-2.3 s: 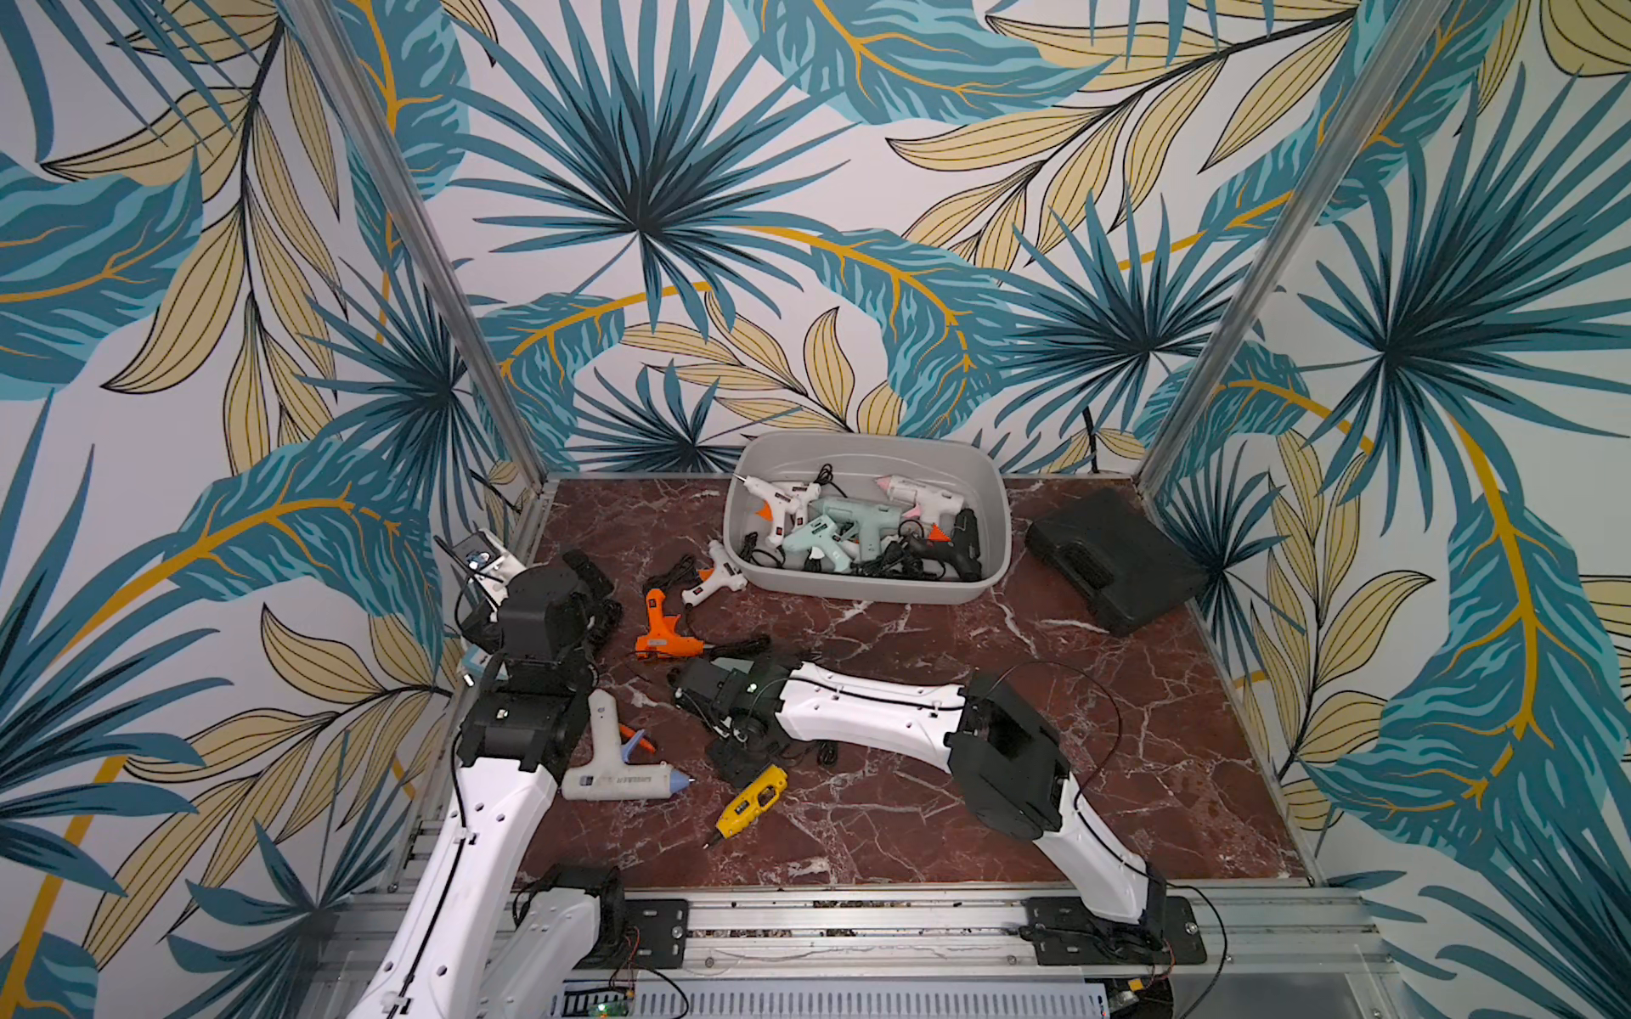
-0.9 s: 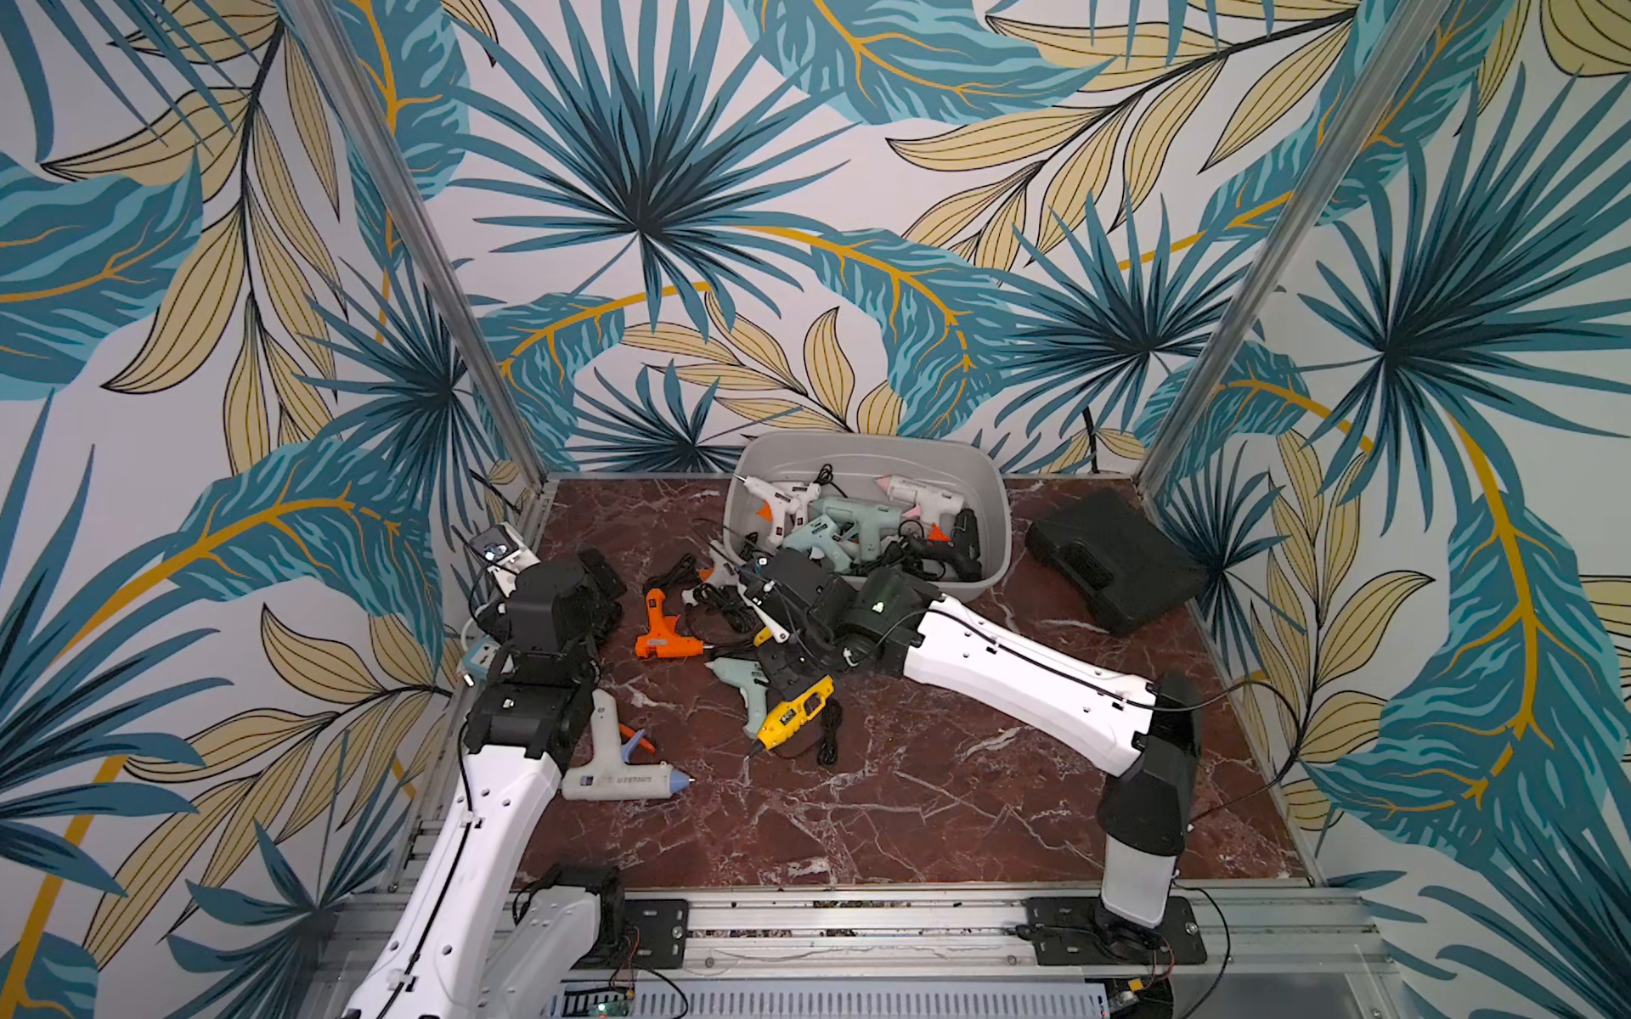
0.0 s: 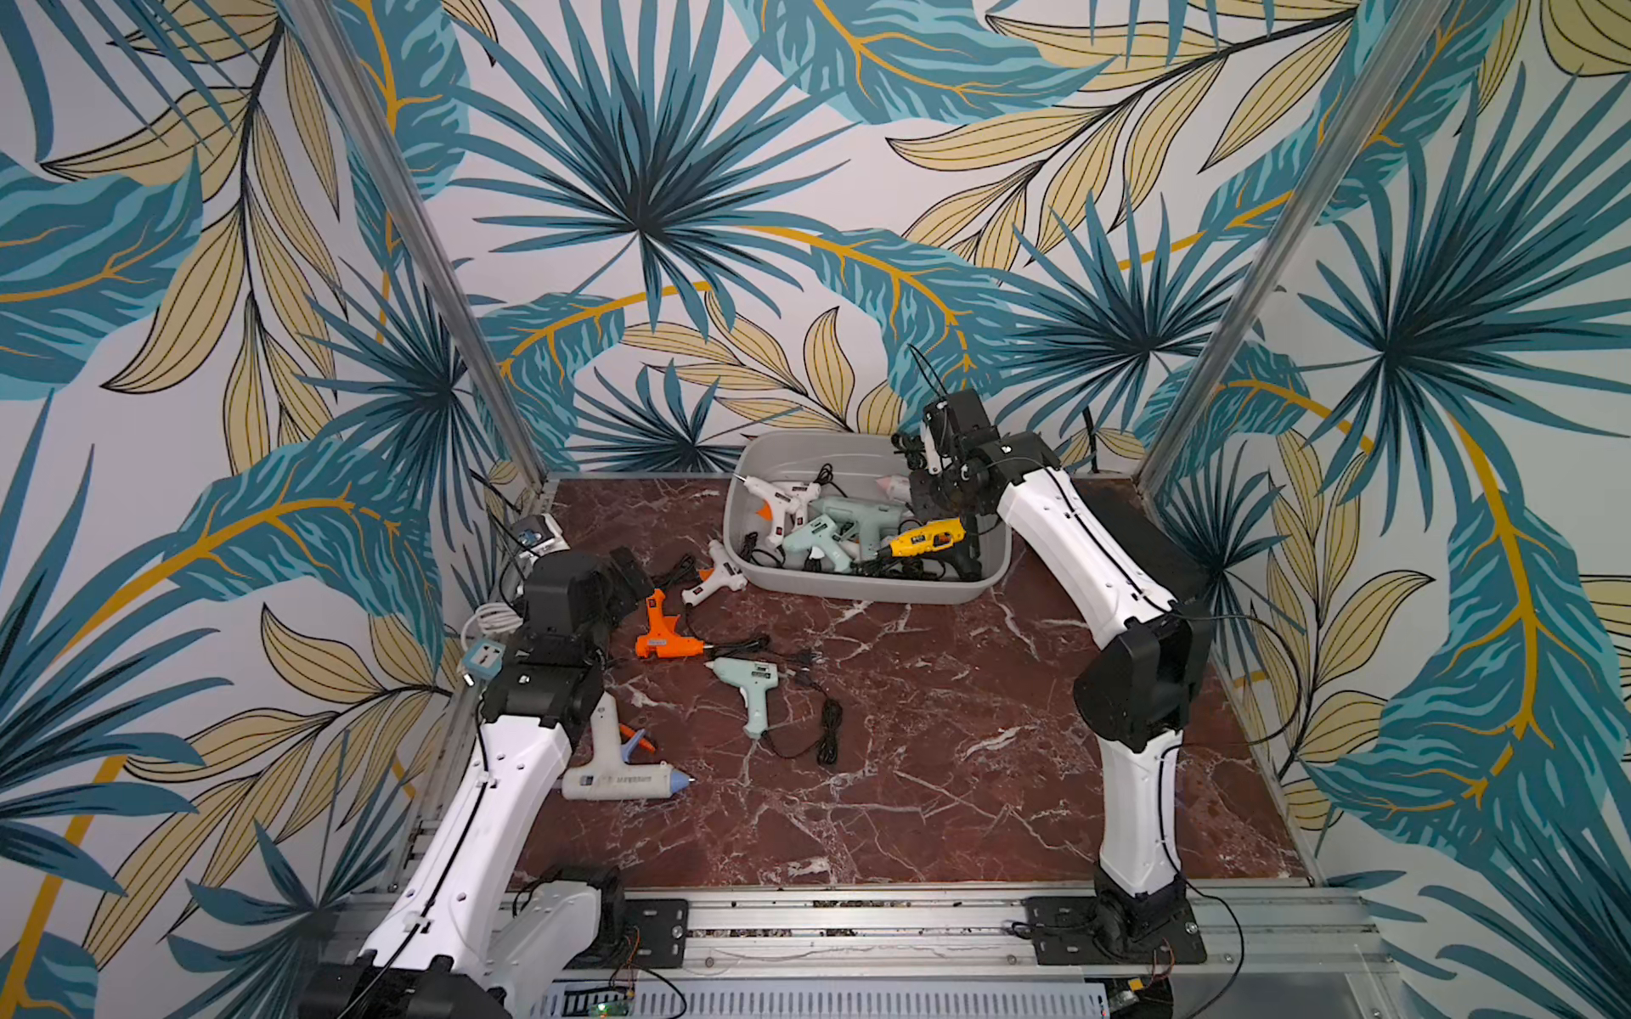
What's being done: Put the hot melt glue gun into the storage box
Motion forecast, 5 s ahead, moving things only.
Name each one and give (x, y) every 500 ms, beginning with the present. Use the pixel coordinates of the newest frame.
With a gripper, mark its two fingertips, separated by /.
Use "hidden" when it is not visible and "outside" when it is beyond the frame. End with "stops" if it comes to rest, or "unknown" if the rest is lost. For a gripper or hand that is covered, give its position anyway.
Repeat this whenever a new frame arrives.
yellow glue gun: (928, 530) (946, 530) (958, 528) stops
robot's left gripper: (556, 583)/(623, 550) (563, 584)/(630, 553) (564, 585)/(630, 554) (564, 586)/(631, 556) (565, 590)/(632, 560) (602, 603)/(667, 580) (693, 654)/(749, 645) (729, 703)/(777, 699) (742, 715)/(771, 712) (749, 713)/(767, 711) (751, 701)/(770, 697)
robot's right gripper: (919, 502)/(938, 498) (942, 501)/(959, 497) (946, 507)/(962, 503) (948, 505)/(967, 500) (954, 513)/(981, 505) (962, 476)/(994, 472) (989, 518)/(1028, 523) (1021, 540)/(1062, 549) stops

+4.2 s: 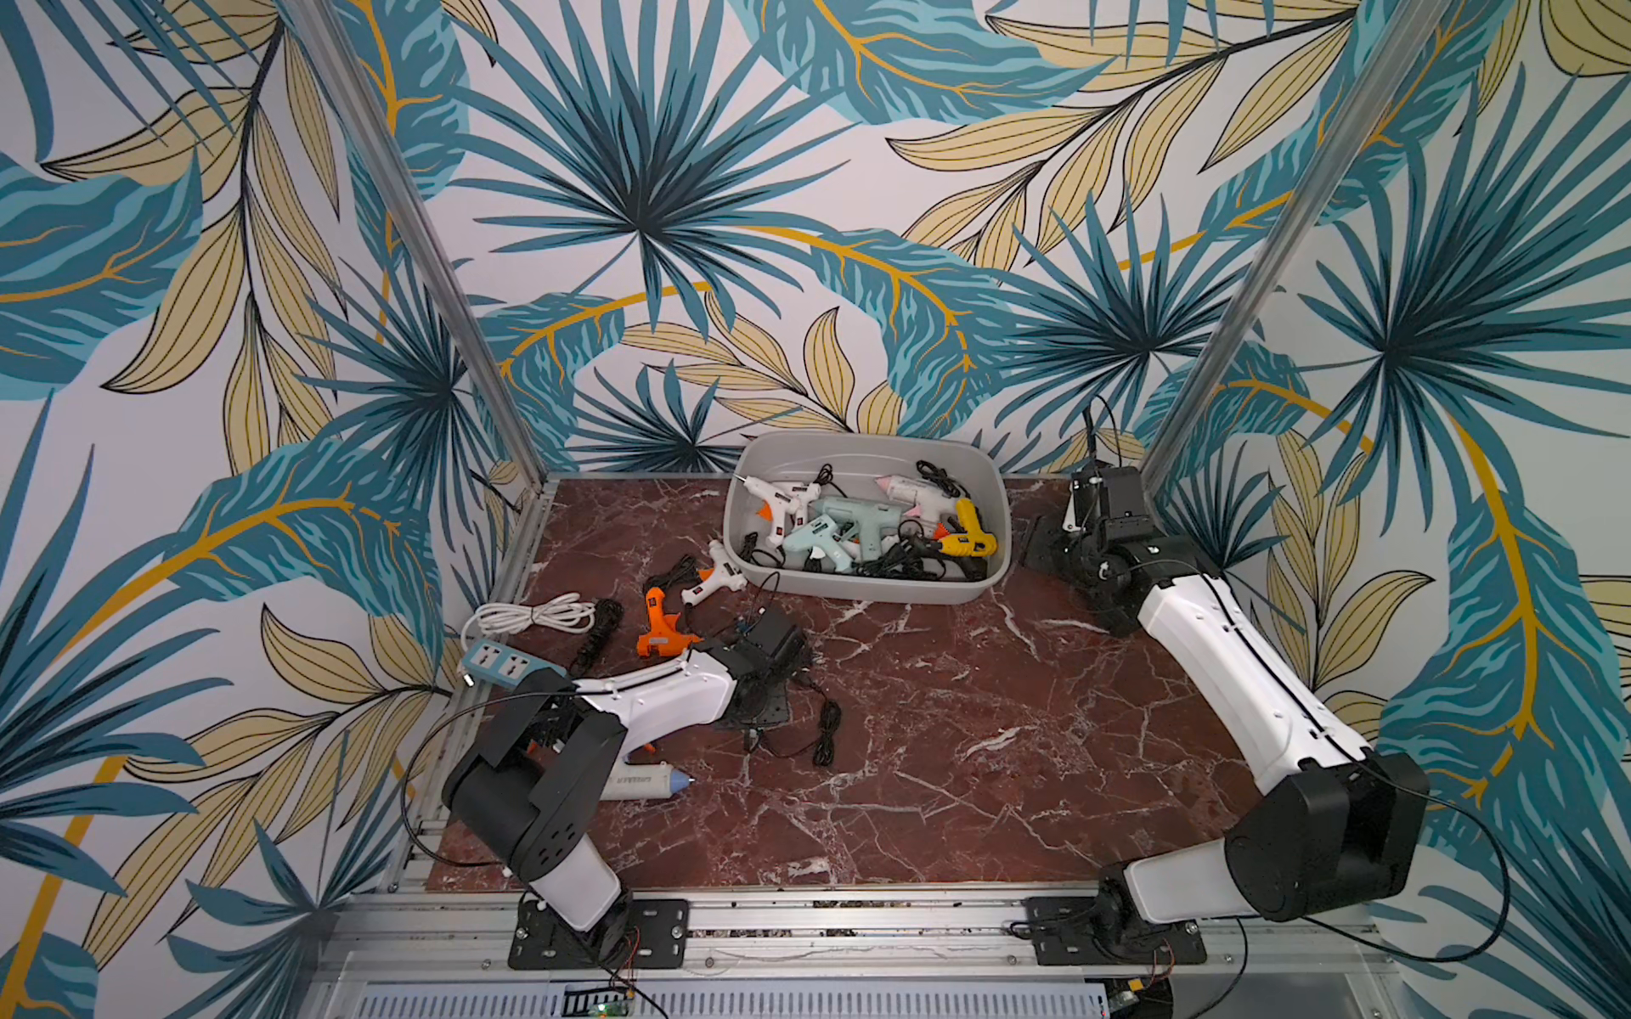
mint green glue gun: (747, 688) hidden hidden (821, 481) hidden hidden hidden hidden hidden hidden hidden
robot's left gripper: (747, 712)/(765, 710) (752, 714)/(771, 712) (761, 666)/(780, 663) (802, 513)/(824, 513) (778, 391)/(800, 392) (778, 420)/(797, 420) (819, 467)/(835, 467) (822, 484)/(837, 484) (816, 491)/(832, 491) (814, 498)/(831, 499) (807, 500)/(844, 500)

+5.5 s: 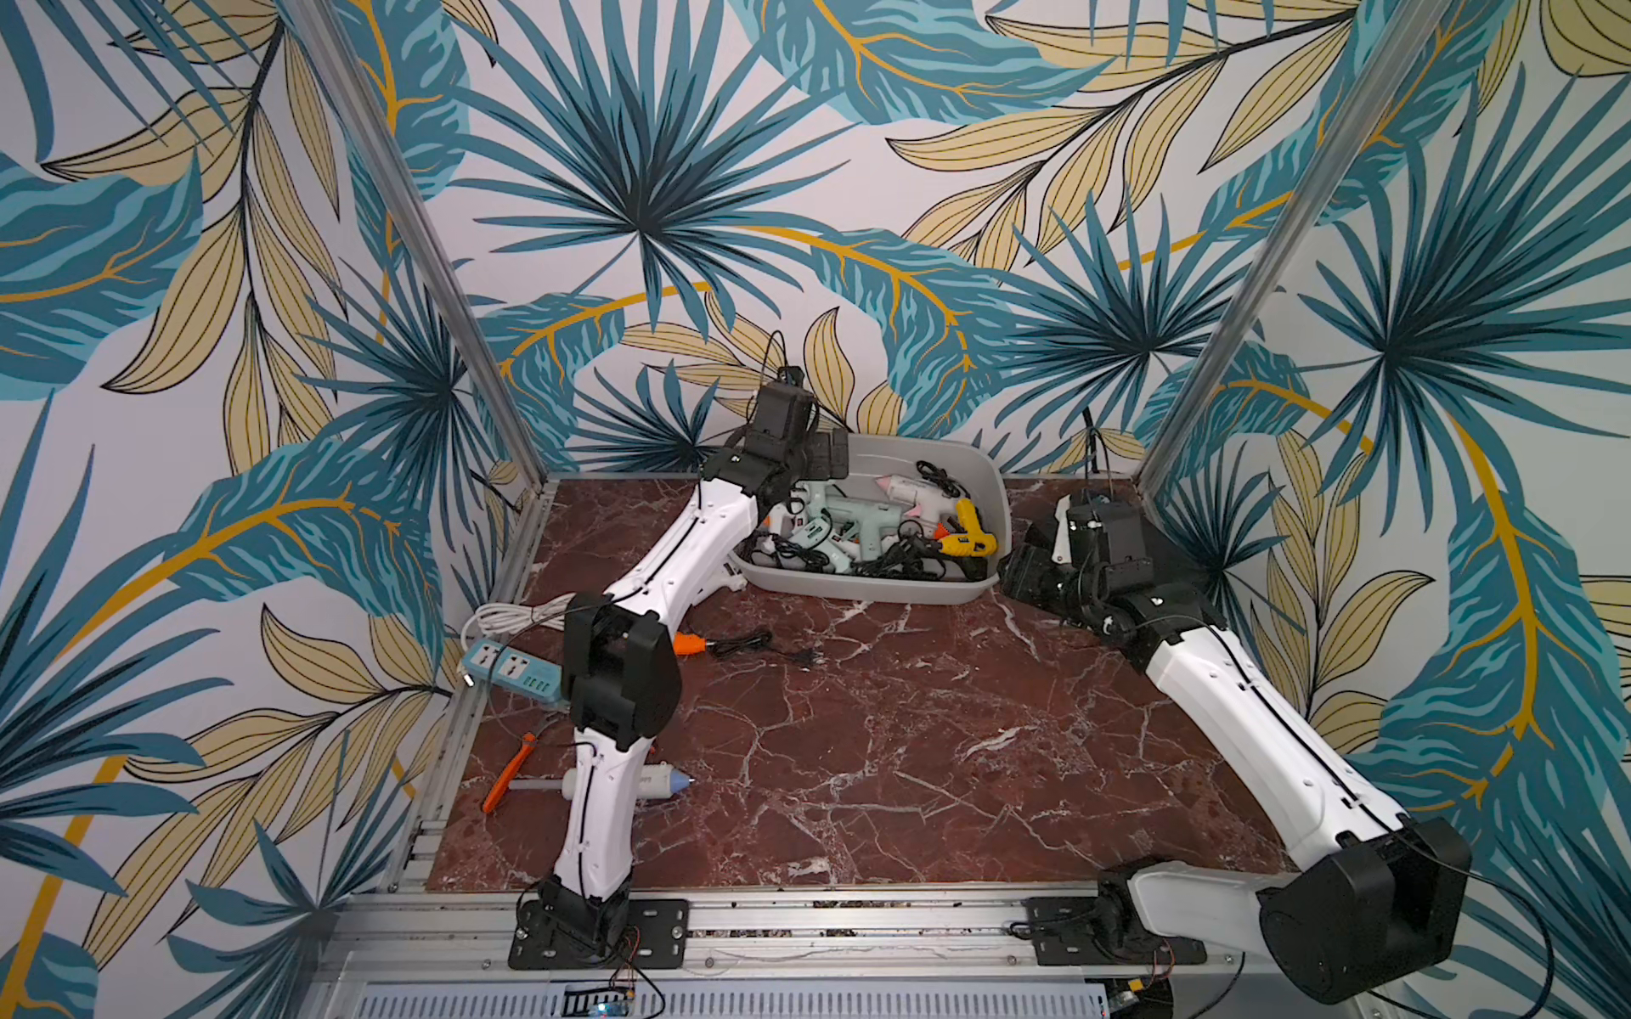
orange glue gun: (665, 632) (665, 632) (665, 632) (665, 632) (663, 633) (661, 633) (656, 614) (658, 560) (741, 490) (790, 509) (786, 529)
robot's left gripper: (781, 445)/(841, 445) (657, 561)/(715, 550) (603, 619)/(646, 600) (629, 604)/(659, 591) (637, 603)/(662, 593) (641, 613)/(664, 603) (640, 614)/(653, 610) (616, 523)/(631, 518) (735, 444)/(750, 442) (776, 472)/(789, 472) (776, 495)/(788, 496)
robot's right gripper: (997, 566)/(1038, 576) (938, 571)/(993, 573) (881, 597)/(944, 589) (870, 601)/(933, 592) (871, 600)/(934, 591) (870, 601)/(933, 592) (873, 599)/(937, 590) (900, 584)/(967, 581) (924, 576)/(995, 580) stops

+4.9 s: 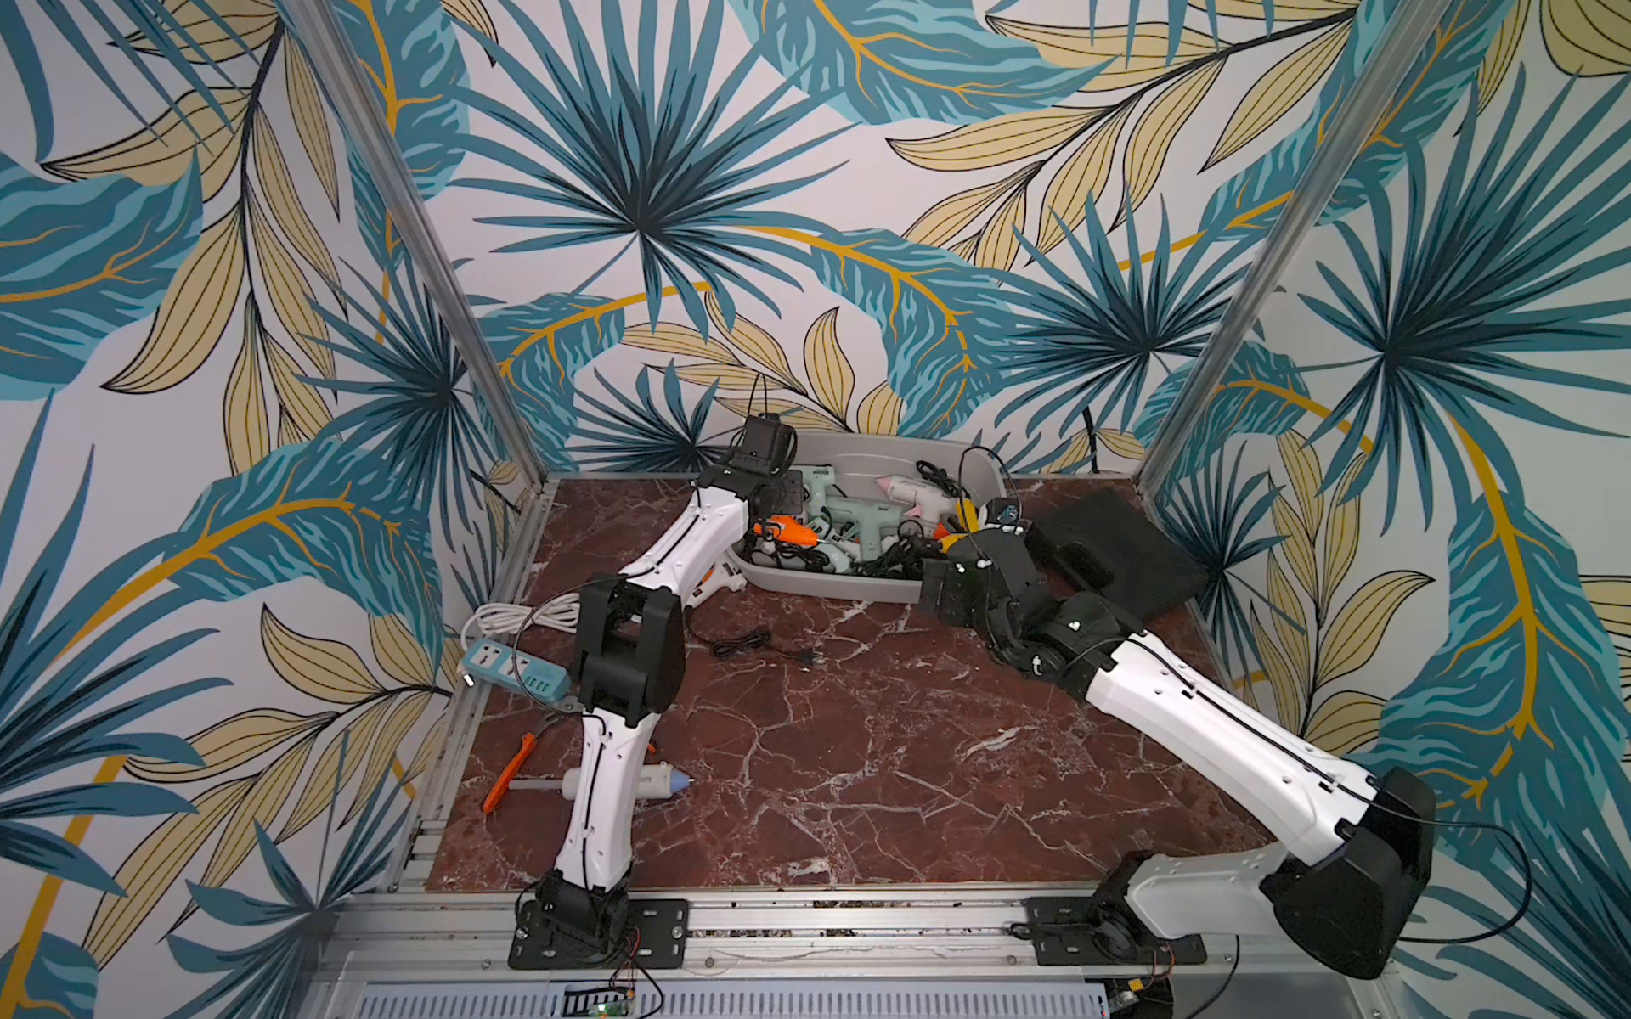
small white glue gun: (716, 576) (716, 576) (716, 576) (716, 576) (716, 576) (716, 576) (714, 574) (701, 569) (677, 565) (636, 507) (611, 453)
robot's left gripper: (774, 490)/(787, 490) (776, 510)/(788, 510) (770, 513)/(800, 512) (703, 492)/(744, 500) (665, 564)/(700, 580) (684, 580)/(712, 596) (689, 584)/(709, 596) (686, 583)/(696, 589) (668, 588)/(678, 593) (625, 531)/(638, 534) (591, 467)/(607, 468)
robot's right gripper: (928, 575)/(998, 580) (925, 578)/(995, 581) (921, 580)/(990, 583) (920, 581)/(990, 583) (921, 581)/(990, 583) (922, 581)/(992, 583) (922, 581)/(992, 583) (923, 580)/(993, 581) (930, 576)/(1001, 578) (947, 571)/(1020, 576) (971, 571)/(1046, 579)

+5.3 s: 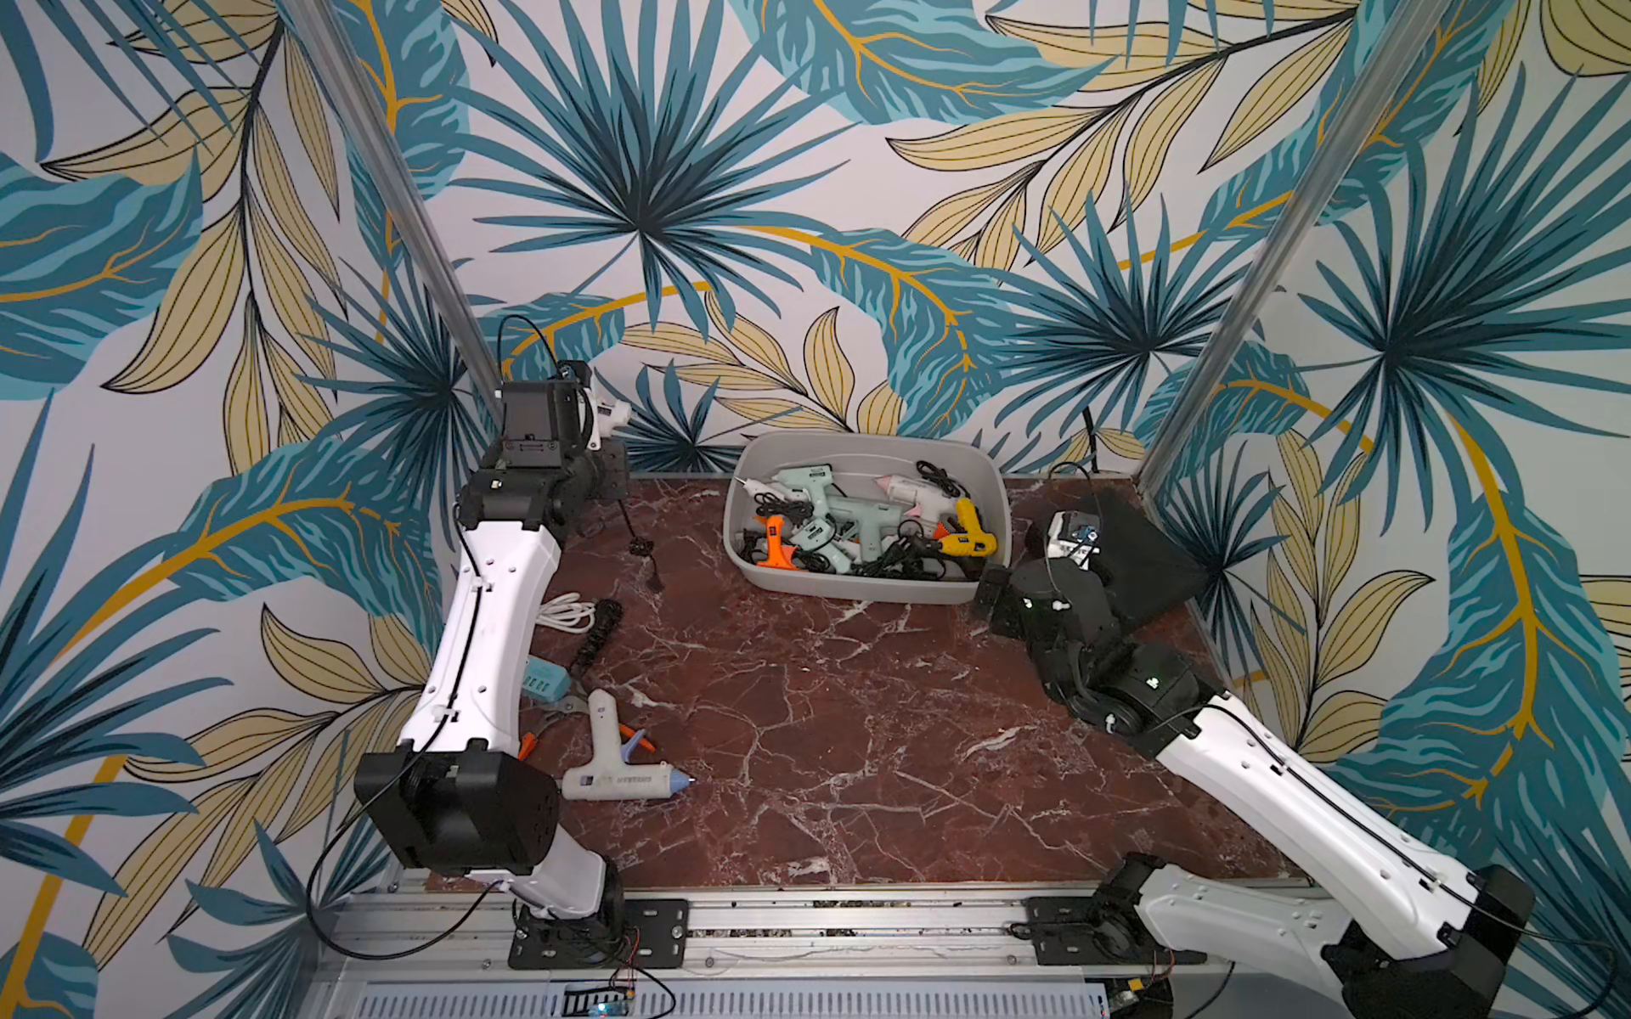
small white glue gun: (599, 423) (591, 362) (626, 274) (726, 269) (837, 335) (849, 396) (855, 444) (860, 487) (872, 491) stops
robot's left gripper: (593, 456)/(610, 456) (600, 404)/(617, 404) (642, 321)/(660, 321) (744, 312)/(759, 313) (833, 375)/(847, 377) (842, 427)/(855, 431) (843, 471)/(853, 475) (851, 508)/(861, 512) (855, 511)/(869, 517) (845, 491)/(879, 505) (704, 421)/(777, 427)
robot's right gripper: (985, 568)/(1061, 581) (996, 565)/(1072, 580) (995, 570)/(1072, 585) (995, 573)/(1071, 589) (995, 572)/(1070, 590) (994, 572)/(1069, 591) (981, 576)/(1054, 592) (976, 577)/(1049, 593) (975, 578)/(1047, 593) (967, 574)/(1041, 584) (921, 577)/(983, 572)

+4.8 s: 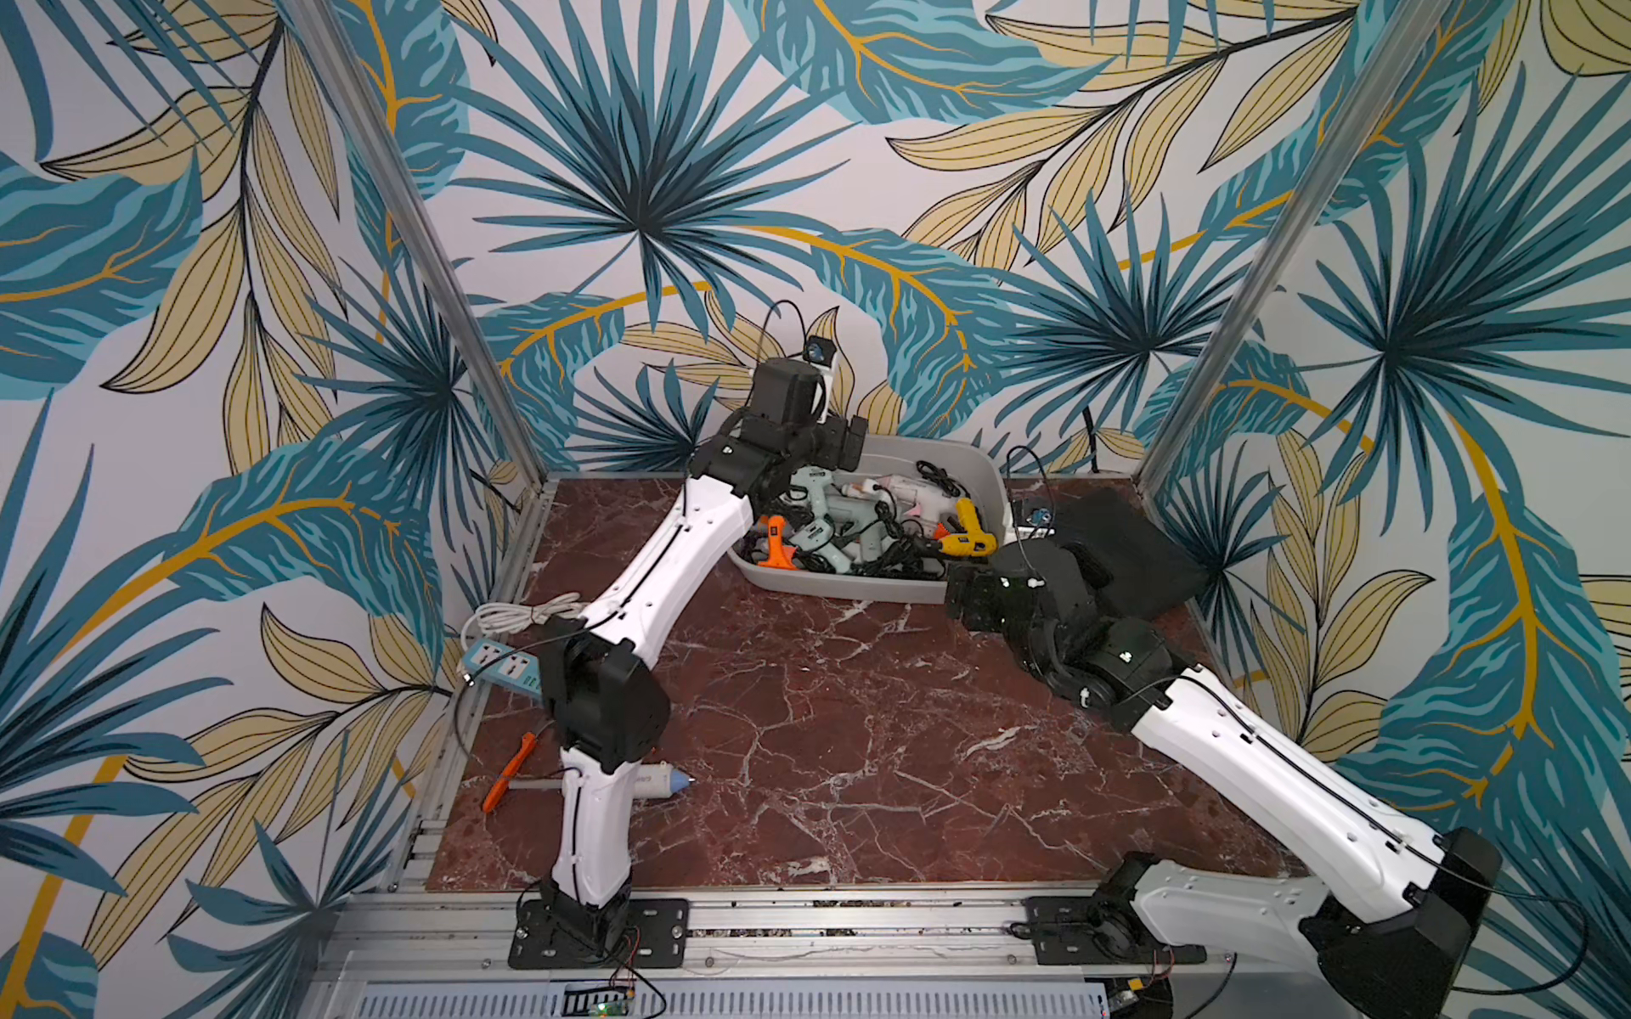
large white glue gun with blue nozzle: (617, 764) (617, 764) (617, 764) (617, 764) (617, 764) (617, 764) (619, 765) (633, 767) (667, 759) (713, 700) (776, 622)
orange-handled pliers: (515, 767) hidden hidden (515, 767) (515, 767) (515, 767) (515, 763) (535, 743) (589, 720) (605, 728) (607, 729)
robot's left gripper: (796, 410)/(859, 428) (553, 505)/(633, 484) (403, 610)/(495, 555) (377, 634)/(471, 573) (381, 633)/(474, 573) (387, 629)/(480, 571) (395, 627)/(488, 571) (405, 620)/(498, 565) (428, 606)/(518, 557) (467, 595)/(556, 557) (467, 596)/(557, 559)
robot's right gripper: (948, 570)/(1016, 570) (859, 599)/(914, 584) (722, 646)/(766, 621) (629, 705)/(666, 678) (602, 730)/(637, 705) (581, 719)/(609, 704) (578, 716)/(599, 706) (587, 717)/(601, 711) (624, 705)/(638, 699) (678, 632)/(692, 629) (752, 548)/(768, 546)

